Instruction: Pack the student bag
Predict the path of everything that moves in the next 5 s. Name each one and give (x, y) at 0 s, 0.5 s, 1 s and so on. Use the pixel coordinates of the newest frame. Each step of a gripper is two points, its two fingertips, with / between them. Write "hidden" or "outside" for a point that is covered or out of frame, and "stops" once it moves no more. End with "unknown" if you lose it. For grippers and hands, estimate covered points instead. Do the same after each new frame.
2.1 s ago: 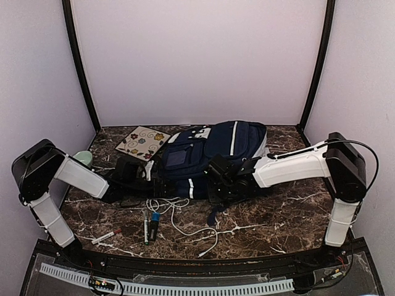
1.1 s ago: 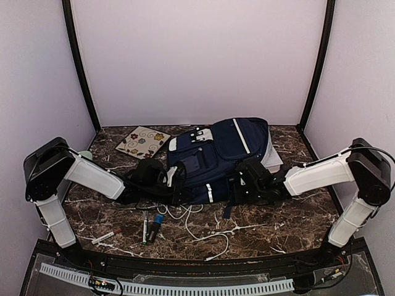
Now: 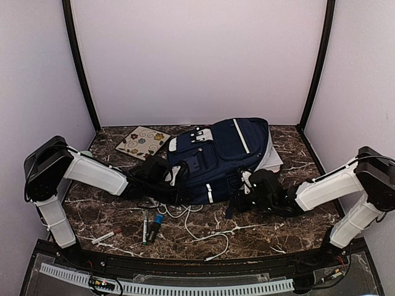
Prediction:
navy blue backpack: (217, 160) (217, 160) (217, 160) (217, 160) (217, 160) (215, 160) (207, 162) stops
white book: (257, 159) (257, 159) (257, 159) (257, 159) (257, 159) (255, 160) (247, 164) stops
robot's left gripper: (191, 200)/(192, 200) (191, 200)/(192, 200) (191, 200)/(192, 200) (191, 200)/(192, 200) (192, 199)/(193, 199) (186, 195)/(187, 195) (159, 177)/(161, 177) (204, 166)/(211, 178) (221, 195)/(221, 206) (225, 187)/(224, 199) (224, 180)/(224, 191)
robot's right gripper: (230, 197)/(235, 195) (233, 195)/(235, 194) (228, 199)/(231, 198) (229, 198)/(230, 197) (235, 195)/(235, 195) (253, 188)/(253, 188) (251, 188)/(251, 188) (250, 191)/(251, 191) (247, 193)/(248, 194) (248, 193)/(249, 193) (251, 192)/(251, 192)

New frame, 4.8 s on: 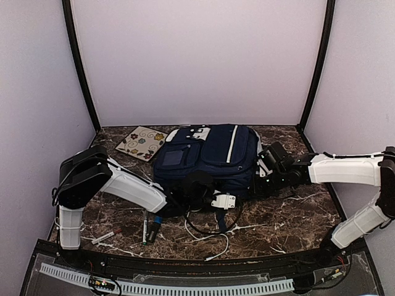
white charger with cable: (182, 217) (182, 217) (182, 217) (182, 217) (182, 217) (182, 217) (182, 217) (180, 213) (177, 207) stops
robot's left gripper: (225, 181)/(224, 196) (224, 182)/(224, 185) (208, 182)/(209, 185) (202, 187)/(203, 190) (197, 183)/(198, 186) (176, 169)/(187, 186) (144, 186)/(160, 192) (155, 168)/(169, 175) (155, 138)/(169, 144) (189, 186)/(192, 202) (204, 193)/(204, 207)
robot's right gripper: (249, 193)/(249, 193) (256, 189)/(257, 189) (271, 179)/(271, 179) (273, 178)/(274, 178) (273, 170)/(274, 170) (273, 181)/(274, 181) (267, 185)/(267, 185) (252, 196)/(253, 196) (205, 206)/(206, 206) (212, 202)/(212, 202) (212, 202)/(213, 202)

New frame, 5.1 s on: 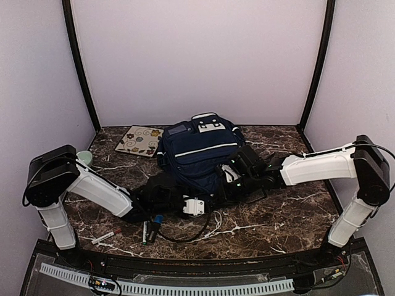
robot's left gripper: (204, 191)/(205, 204) (208, 191)/(208, 192) (206, 187)/(206, 188) (201, 190)/(201, 192) (200, 195)/(200, 196) (199, 196)/(199, 197) (199, 196)/(200, 198) (199, 196)/(199, 197) (200, 196)/(201, 198) (191, 186)/(196, 206) (172, 179)/(177, 198)
robot's right gripper: (212, 202)/(213, 202) (218, 200)/(218, 200) (239, 185)/(240, 185) (241, 190)/(241, 190) (236, 195)/(238, 195) (234, 204)/(240, 204) (236, 195)/(245, 193) (231, 200)/(233, 199) (220, 206)/(220, 206) (223, 202)/(224, 201) (228, 199)/(229, 199)

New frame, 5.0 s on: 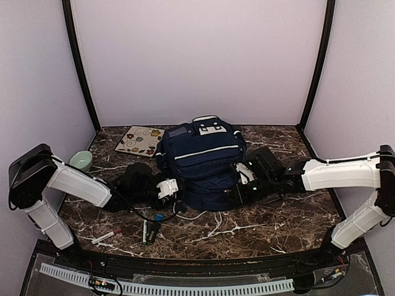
white book: hidden hidden hidden hidden (231, 176) (231, 176) (226, 177) (215, 178) (211, 172) (212, 173) (216, 174)
robot's left gripper: (172, 179)/(177, 198) (182, 186)/(183, 187) (187, 189)/(187, 190) (182, 185)/(185, 201) (220, 161)/(227, 182) (219, 181)/(223, 202) (220, 185)/(220, 187) (219, 177)/(219, 178) (215, 175)/(216, 176) (215, 176)/(215, 178) (215, 188)/(219, 208)
robot's right gripper: (228, 199)/(229, 199) (225, 198)/(226, 198) (198, 208)/(199, 208) (209, 173)/(218, 173) (266, 166)/(277, 172) (256, 166)/(265, 171) (246, 174)/(252, 178) (224, 180)/(228, 185) (221, 165)/(225, 170) (233, 163)/(239, 172) (251, 181)/(261, 190)

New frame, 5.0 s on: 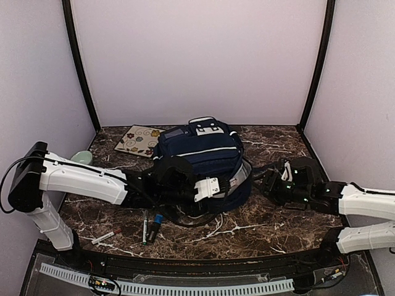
navy blue backpack: (204, 165) (204, 165) (204, 165) (204, 165) (207, 164) (211, 165) (215, 164) stops
white book: (216, 175) (217, 178) (217, 178) (217, 178) (221, 176) (227, 177) (233, 176) (239, 176) (239, 176) hidden hidden
white charger with cable: (177, 205) (177, 205) (177, 205) (178, 205) (184, 205) (191, 208) stops
robot's left gripper: (215, 188)/(219, 208) (169, 158)/(178, 168) (164, 179)/(174, 194) (172, 179)/(179, 196) (186, 187)/(187, 189) (206, 196)/(207, 202) (198, 200)/(197, 224) (198, 187)/(201, 203) (235, 167)/(242, 191) (251, 169)/(259, 195) (251, 176)/(252, 177)
robot's right gripper: (251, 181)/(261, 190) (239, 187)/(245, 192) (253, 163)/(253, 163) (247, 174)/(255, 181) (254, 185)/(264, 193) (241, 197)/(250, 204) (260, 190)/(261, 190) (266, 189)/(272, 194) (264, 175)/(267, 179) (260, 179)/(262, 182) (251, 180)/(253, 183)

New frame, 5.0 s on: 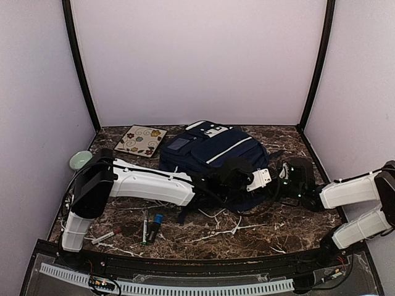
navy blue backpack: (215, 165) (208, 161) (204, 158) stops
robot's left gripper: (252, 176)/(253, 177) (237, 168)/(238, 169) (236, 167)/(237, 168) (234, 168)/(235, 170) (229, 176)/(237, 196) (172, 172)/(185, 189) (168, 180)/(182, 196) (166, 176)/(183, 191) (167, 179)/(183, 193) (168, 176)/(184, 190) (174, 178)/(175, 179)
robot's right gripper: (253, 180)/(255, 183) (229, 171)/(231, 174) (222, 153)/(224, 157) (230, 163)/(236, 173) (258, 172)/(266, 179) (219, 196)/(228, 198) (201, 204)/(212, 206) (200, 206)/(211, 209) (205, 203)/(208, 204) (206, 204)/(208, 205) (215, 206)/(217, 206)

